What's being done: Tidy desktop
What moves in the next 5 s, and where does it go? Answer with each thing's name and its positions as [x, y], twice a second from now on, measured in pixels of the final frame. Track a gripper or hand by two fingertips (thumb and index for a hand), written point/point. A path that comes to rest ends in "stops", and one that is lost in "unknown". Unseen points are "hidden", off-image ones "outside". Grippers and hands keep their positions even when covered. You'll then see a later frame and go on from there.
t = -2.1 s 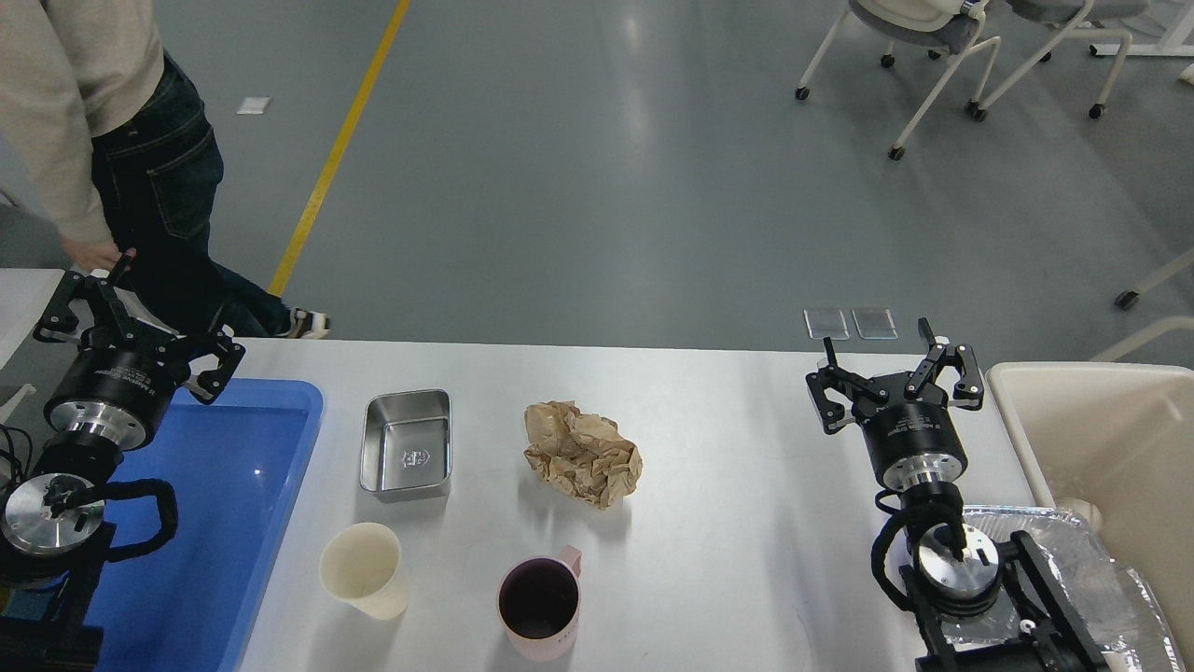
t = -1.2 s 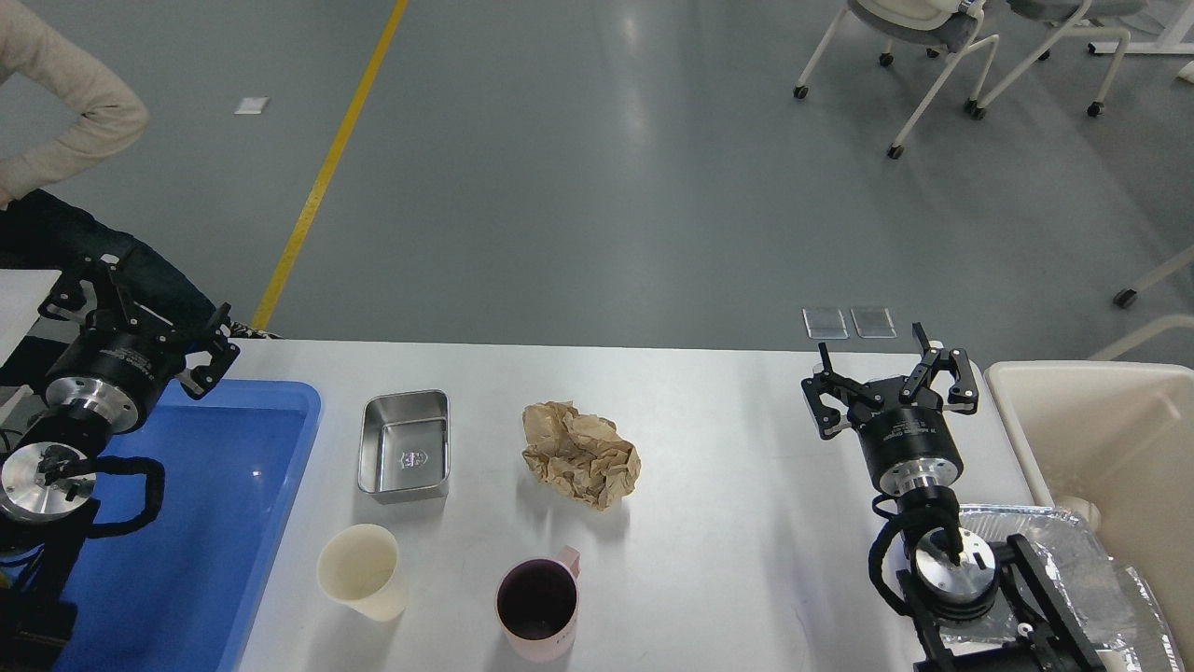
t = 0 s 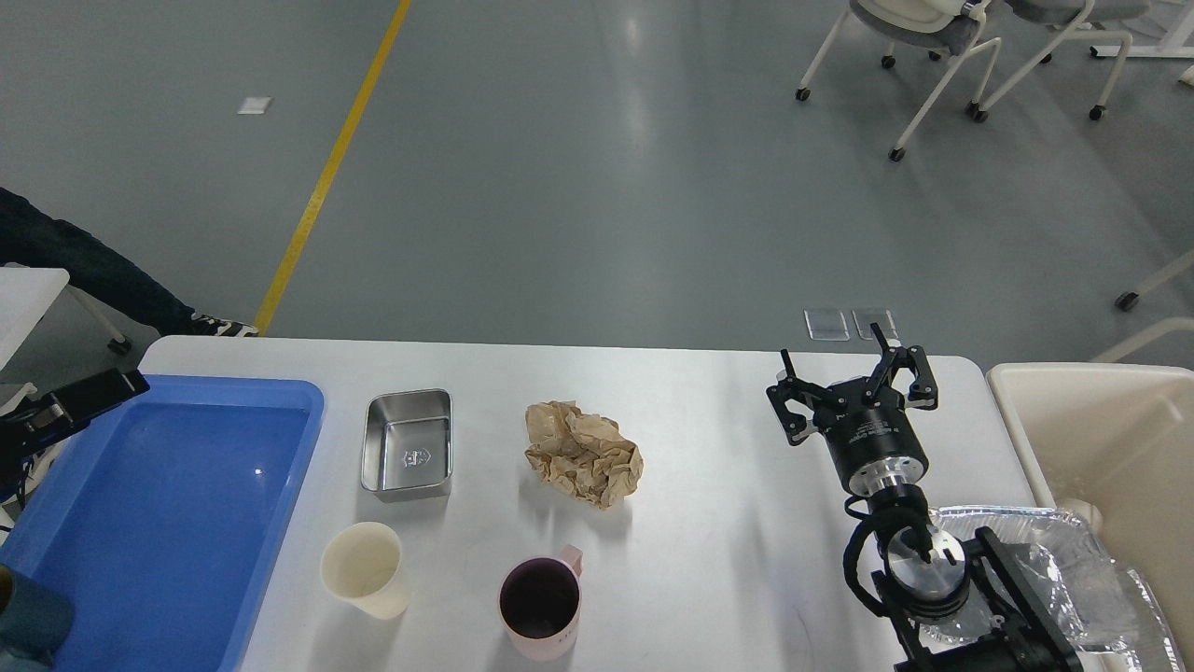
pink mug: [539, 605] [539, 605] [539, 605] [539, 605] [539, 605] [539, 605] [536, 600] [533, 588] [583, 412] [455, 277] [255, 343]
human hand: outside outside outside [24, 123]/[21, 141] [41, 134]/[38, 155] [39, 148]/[30, 170] outside outside outside outside outside
robot's left gripper: [134, 378]/[58, 416] [146, 407]/[62, 429] [193, 384]/[116, 405] [415, 405]/[349, 391] [505, 493]/[448, 455] [551, 569]/[502, 521] [525, 569]/[504, 543] [512, 559]/[512, 559] [563, 390]/[562, 389] [447, 235]/[446, 234] [135, 387]/[133, 387]
robot's right gripper: [868, 320]/[788, 345] [869, 322]/[789, 346] [870, 323]/[790, 348] [871, 327]/[791, 351] [877, 328]/[796, 351] [888, 330]/[807, 353] [893, 328]/[811, 351] [895, 326]/[813, 349] [884, 321]/[802, 344] stops

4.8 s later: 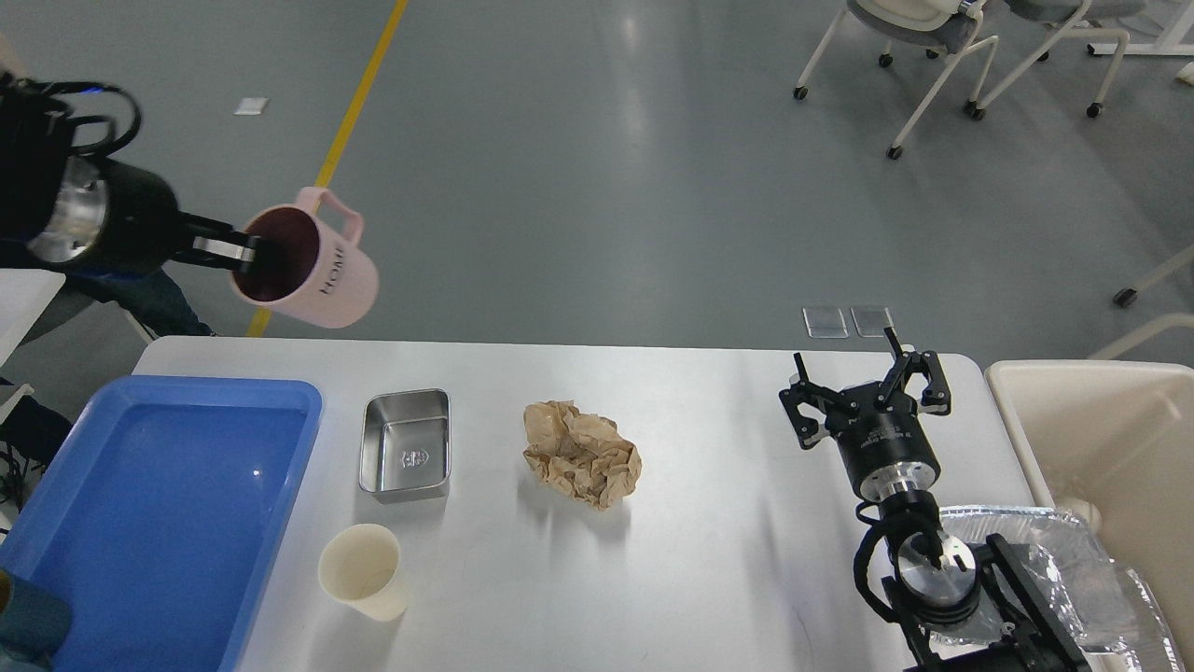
pink mug: [308, 261] [154, 498] [152, 560] [151, 594] stops
small steel tray: [407, 442] [407, 442] [407, 442] [407, 442] [407, 442] [407, 442] [407, 442] [407, 442] [406, 442] [391, 402] [249, 265]
robot's left gripper: [197, 297]/[195, 297] [121, 520]/[119, 520] [133, 586]/[50, 598] [145, 541]/[57, 553] [104, 387]/[8, 390] [206, 396]/[129, 408] [369, 401]/[310, 425] [393, 449]/[348, 466] [378, 468]/[377, 468] [366, 427]/[366, 427] [214, 237]/[214, 237]

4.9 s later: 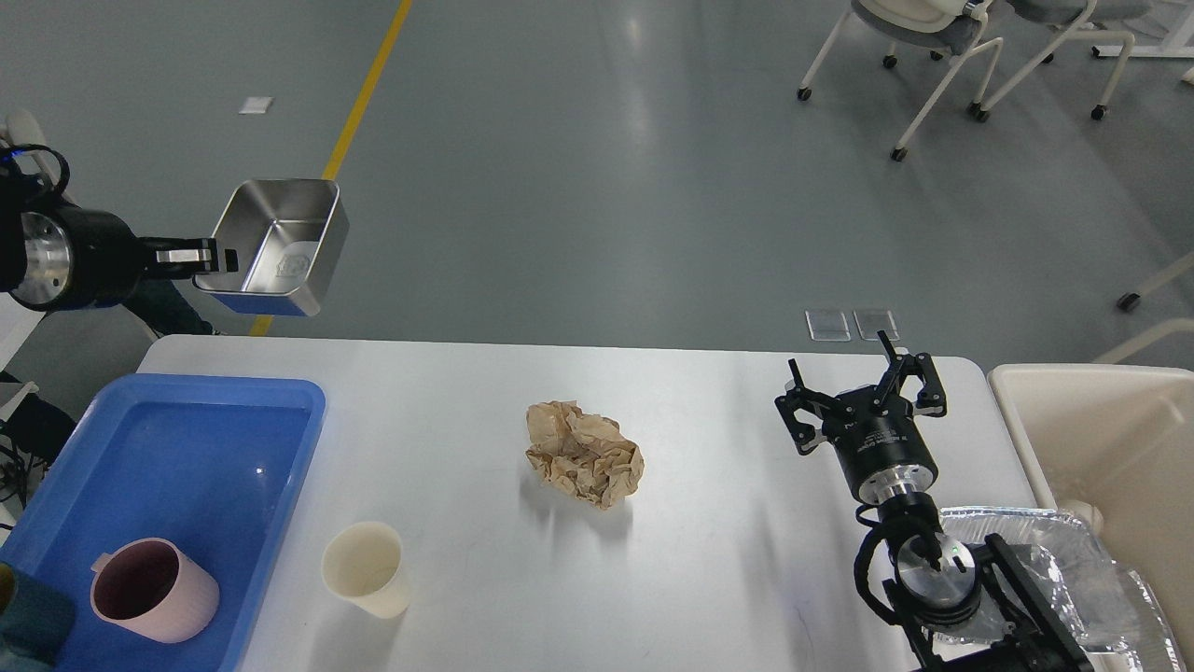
small steel tray: [274, 246] [154, 332] [153, 383] [153, 435] [153, 472] stops
robot's left gripper: [235, 257]/[235, 257] [114, 342]/[112, 342] [152, 439]/[80, 468] [157, 287]/[141, 356] [292, 198]/[344, 268] [243, 266]/[308, 325] [243, 280]/[307, 338] [241, 286]/[303, 344] [240, 296]/[301, 354] [239, 306]/[299, 363] [240, 314]/[300, 371]
robot's right gripper: [876, 327]/[796, 353] [877, 332]/[797, 358] [875, 332]/[796, 358] [876, 332]/[796, 359] [910, 316]/[836, 355] [975, 283]/[955, 350] [1043, 445]/[1109, 478] [1192, 544]/outside [1147, 556]/outside [1061, 569]/[1138, 585] [1044, 573]/[1114, 582]

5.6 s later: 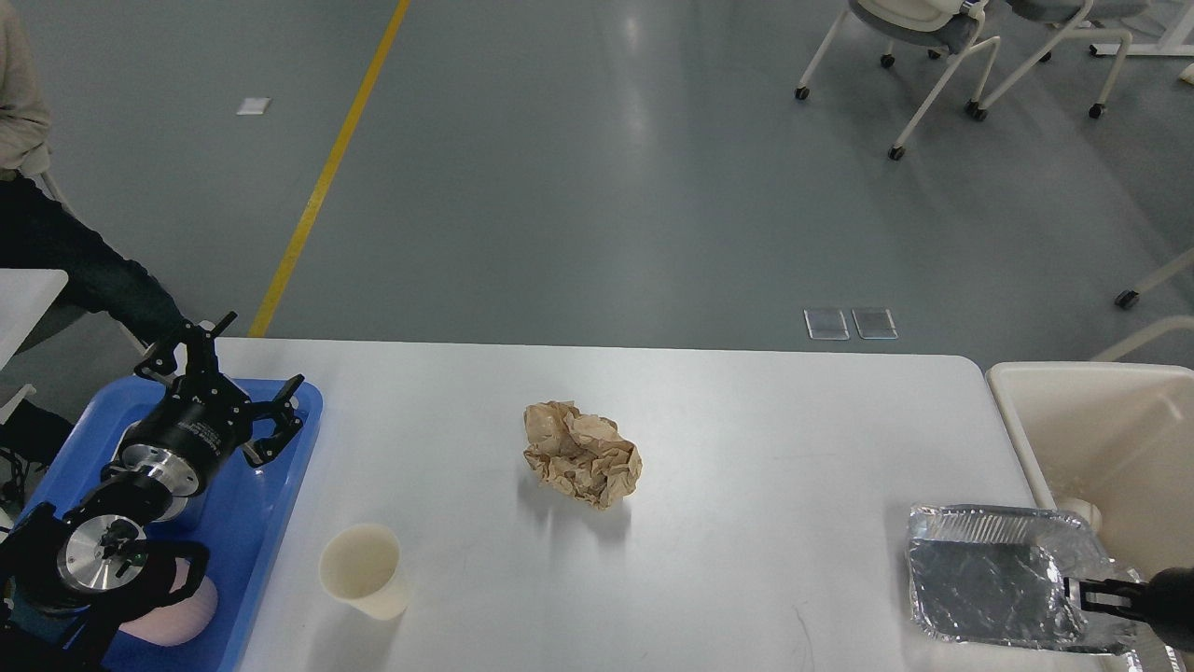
aluminium foil tray: [1019, 577] [1010, 575] [1095, 463] [1037, 353] [868, 348] [760, 372] [741, 376] stops
robot's left gripper: [239, 318]/[299, 375] [238, 325]/[297, 382] [236, 322]/[295, 379] [222, 328]/[280, 386] [210, 339]/[266, 398] [252, 330]/[293, 396] [224, 301]/[221, 372] [108, 415]/[29, 457] [154, 431]/[76, 461] [300, 506]/[239, 524] [371, 545]/[330, 558]
robot's right gripper: [1072, 584]/[1072, 584] [1062, 578]/[1062, 578] outside [1110, 368]/[1110, 368] [894, 365]/[894, 365] [815, 372]/[815, 372] stops

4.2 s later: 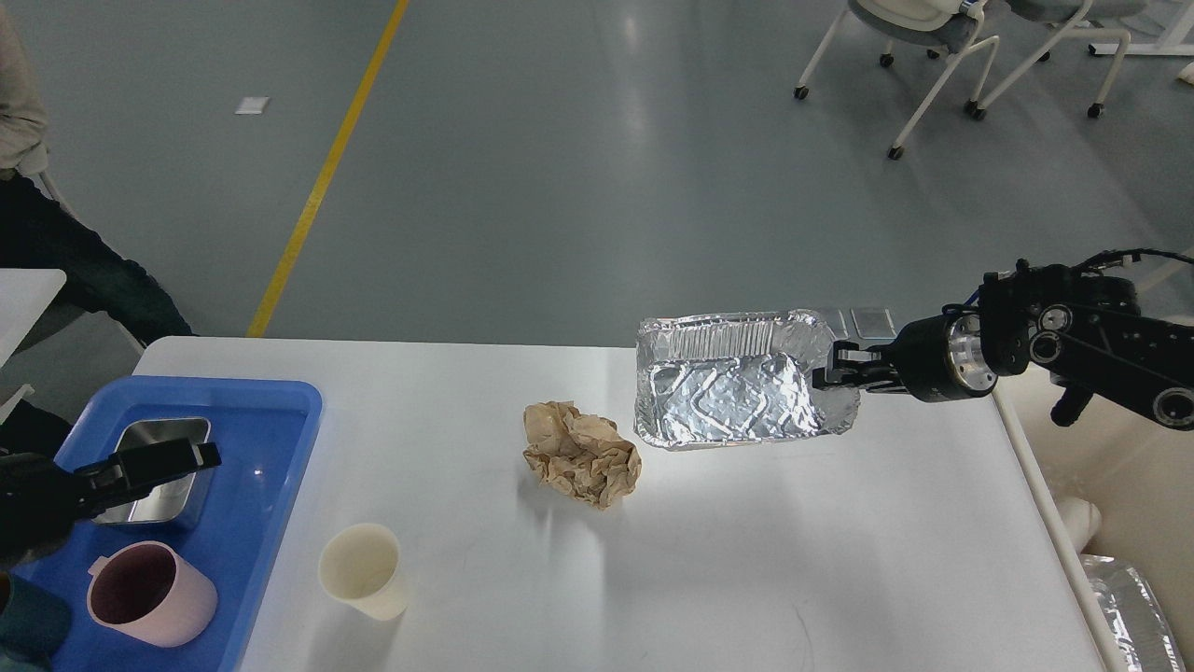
aluminium foil tray: [744, 379] [743, 377] [741, 376] [734, 374] [729, 388] [719, 385] [714, 381] [712, 380] [709, 385] stops
white paper cup: [366, 571] [370, 574] [374, 576] [318, 477] [303, 309] [493, 269] [667, 312] [720, 353] [734, 341] [745, 335] [726, 368]
robot's left gripper: [237, 463]/[171, 490] [337, 529]/[284, 545] [370, 563]/[366, 564] [319, 497]/[319, 497] [241, 254]/[241, 254] [515, 238]/[514, 238] [684, 327]/[683, 327] [717, 348]/[680, 334] [759, 320]/[701, 304] [780, 295]/[720, 283] [795, 277]/[733, 269]
robot's right gripper: [809, 377]/[809, 377] [809, 374]/[809, 374] [805, 373]/[805, 373] [797, 372]/[797, 372] [787, 395]/[787, 395] [778, 394]/[778, 394] stops

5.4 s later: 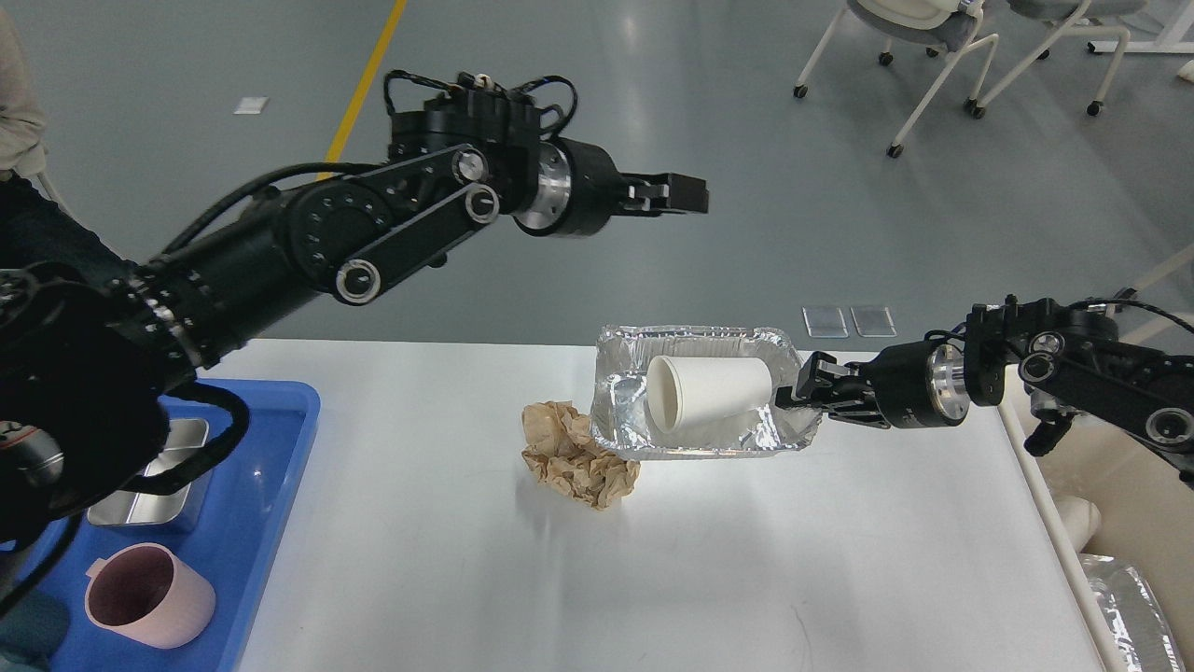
aluminium foil tray: [705, 392] [714, 353] [711, 355] [709, 360] [716, 362] [722, 362] [727, 361] [732, 362] [744, 353] stops
white paper cup: [709, 394] [722, 342] [724, 351] [722, 355] [729, 355] [735, 355] [741, 353] [746, 353] [756, 347] stops
crumpled brown paper: [582, 454] [582, 454] [582, 454] [582, 454] [582, 454] [582, 454] [582, 454] [582, 454] [582, 454] [591, 448] [614, 444]
robot's left gripper: [696, 195]/[635, 197] [345, 233]/[292, 272] [215, 322]/[157, 362] [196, 370]/[121, 387] [265, 405]/[198, 425] [534, 423]/[478, 427] [543, 448]/[484, 439] [521, 443]/[463, 439] [554, 453]/[511, 453] [562, 465]/[562, 465] [572, 460]/[572, 460]
robot's right gripper: [771, 396]/[771, 396] [779, 370]/[779, 370] [776, 376]/[776, 376] [776, 380]/[776, 380] [780, 383]/[780, 383] [788, 382]/[788, 382] [795, 381]/[795, 381] [800, 380]/[800, 380] [808, 375]/[808, 375] stops

